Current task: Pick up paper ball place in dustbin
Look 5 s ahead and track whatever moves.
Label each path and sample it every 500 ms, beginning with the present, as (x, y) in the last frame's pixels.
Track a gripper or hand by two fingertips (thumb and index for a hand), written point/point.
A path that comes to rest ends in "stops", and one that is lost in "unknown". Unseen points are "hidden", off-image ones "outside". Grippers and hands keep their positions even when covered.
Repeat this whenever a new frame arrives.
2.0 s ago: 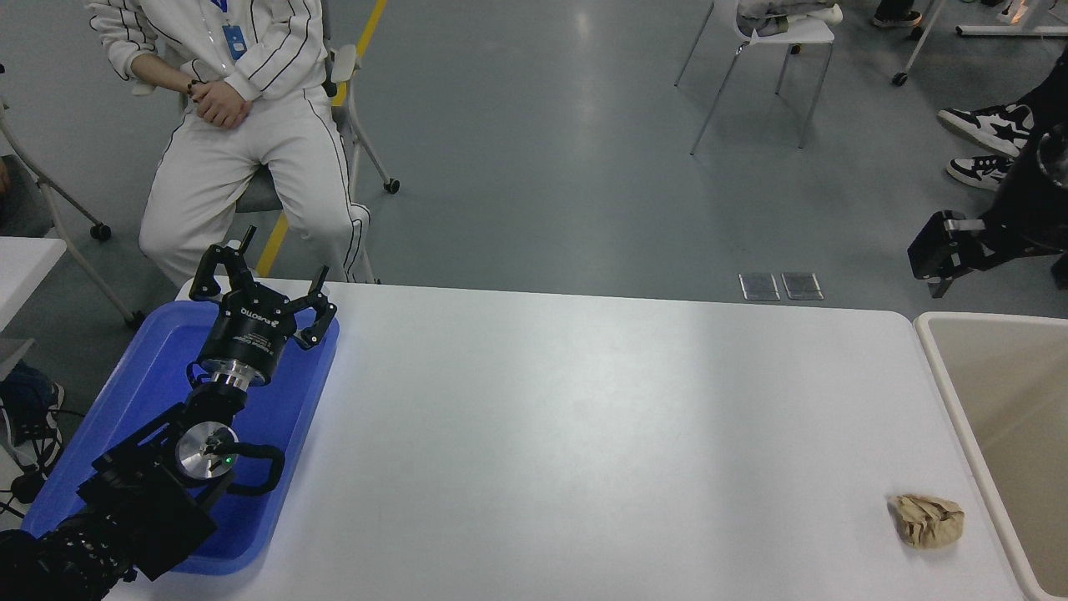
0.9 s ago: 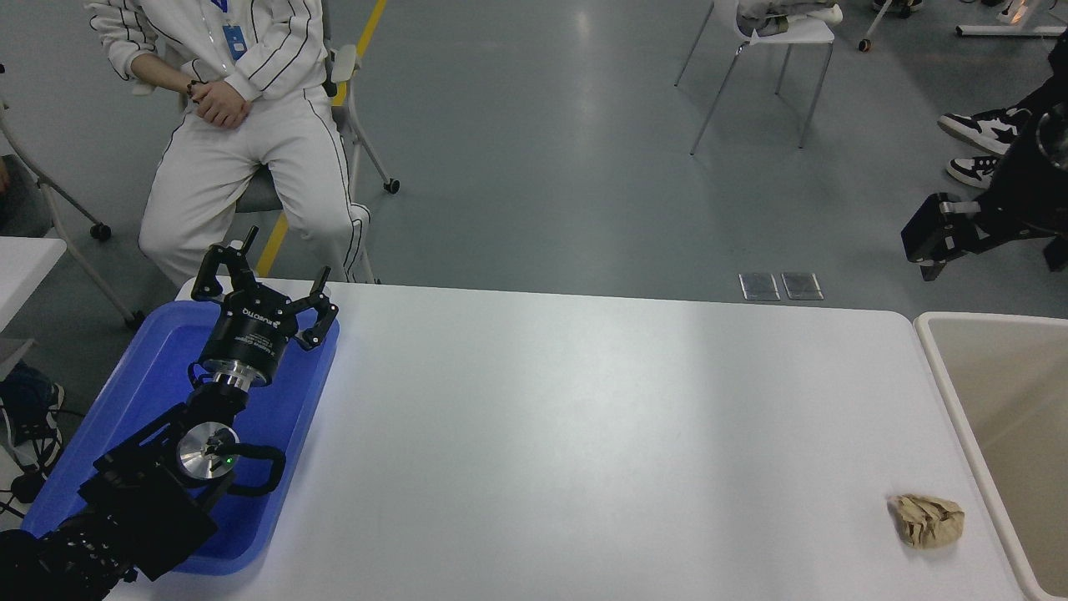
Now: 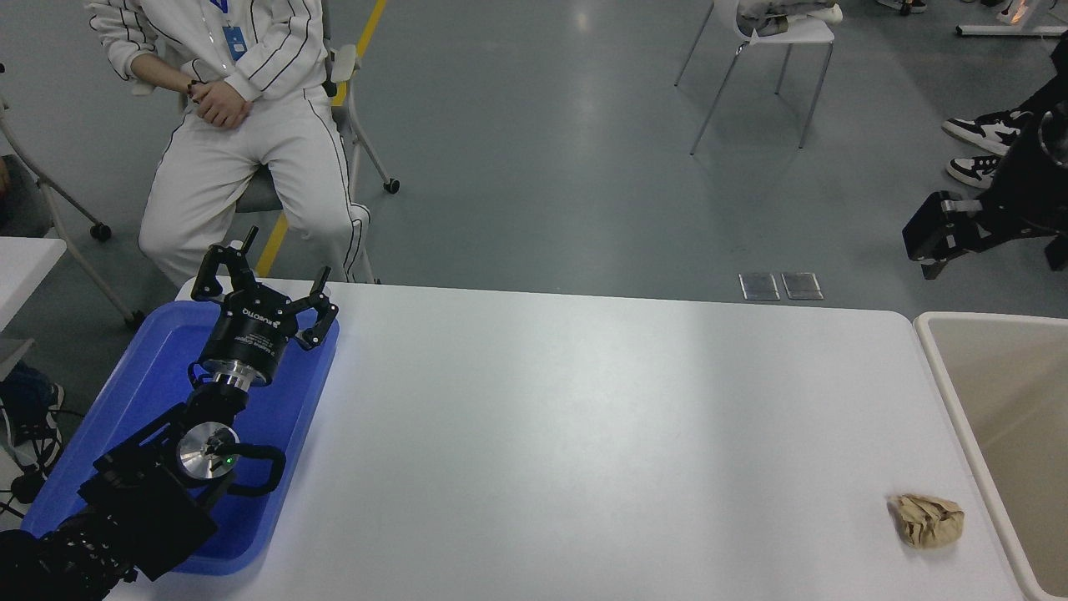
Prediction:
robot's right gripper: (936, 267)/(1054, 260) (939, 295)/(1055, 290) (940, 356)/(1050, 357) (942, 386)/(1036, 388) (942, 442)/(1029, 447) (936, 478)/(1021, 489) (931, 496)/(1013, 514) (900, 492)/(976, 516) (897, 497)/(970, 521) (901, 499)/(974, 524) (901, 505)/(971, 531)

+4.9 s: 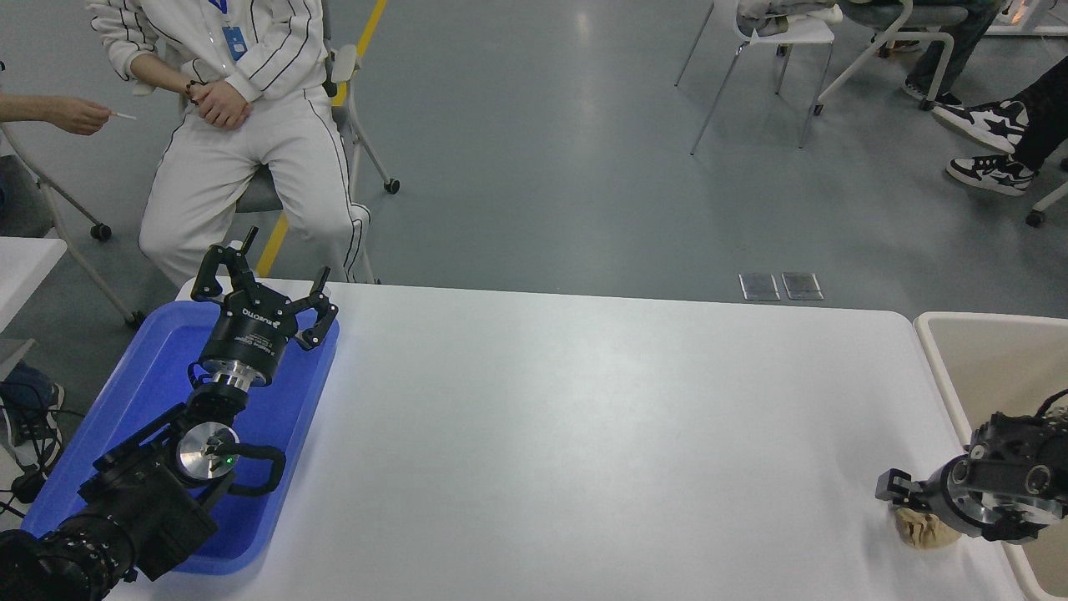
crumpled brown paper ball: (928, 521) (925, 526) (922, 526) (926, 513) (931, 491) (937, 431) (943, 369) (964, 351) (978, 339) hidden hidden
left hand of person in white: (225, 95)/(237, 114) (227, 97)/(239, 115) (232, 99)/(243, 116) (245, 104)/(247, 117) (255, 106)/(249, 118) (257, 104)/(248, 114) (250, 105)/(245, 115) (256, 102)/(255, 112) (263, 95)/(265, 106) (272, 79)/(273, 96) (272, 67)/(273, 81)
right hand of person in white: (194, 97)/(197, 114) (195, 97)/(200, 115) (199, 100)/(205, 119) (164, 92)/(169, 116) (132, 93)/(134, 110) (141, 86)/(144, 97) (192, 105)/(192, 117) (255, 104)/(258, 117) (294, 98)/(299, 112) (290, 84)/(296, 100) outside
bystander's hand: (110, 110)/(109, 119) (112, 104)/(109, 112) (125, 96)/(118, 105) (132, 94)/(128, 104) (135, 99)/(128, 109) outside outside outside outside outside outside
robot's right gripper: (902, 505)/(971, 530) (926, 530)/(932, 532) (920, 540)/(920, 540) (925, 521)/(925, 521) (923, 491)/(923, 491) (931, 432)/(931, 432) (926, 354)/(926, 354) (931, 330)/(931, 330) (1012, 348)/(1012, 348) outside outside

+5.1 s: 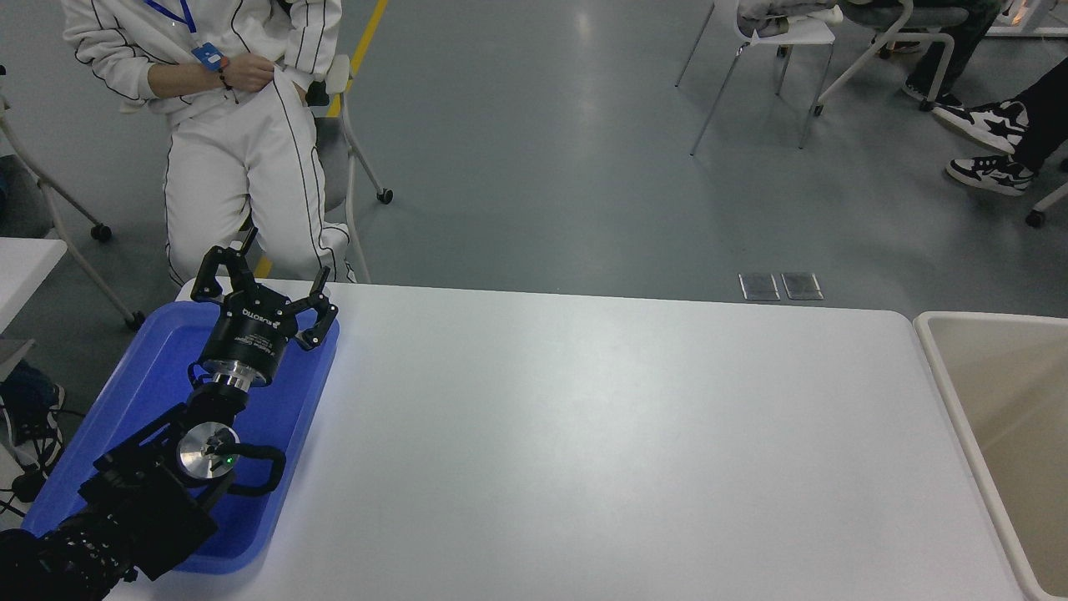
left hand of person in white: (272, 65)/(272, 77) (275, 70)/(275, 83) (280, 68)/(280, 82) (280, 67)/(279, 80) (285, 73)/(285, 87) (285, 73)/(285, 85) (277, 86)/(278, 99) (229, 43)/(232, 54) outside (147, 30)/(167, 47) (145, 116)/(140, 128)
right hand of person in white: outside outside outside outside outside outside (289, 83)/(300, 110) (318, 83)/(339, 96) (325, 82)/(347, 95) stops
robot's right gripper: outside outside outside outside outside outside outside outside outside outside (1022, 310)/(1008, 377)

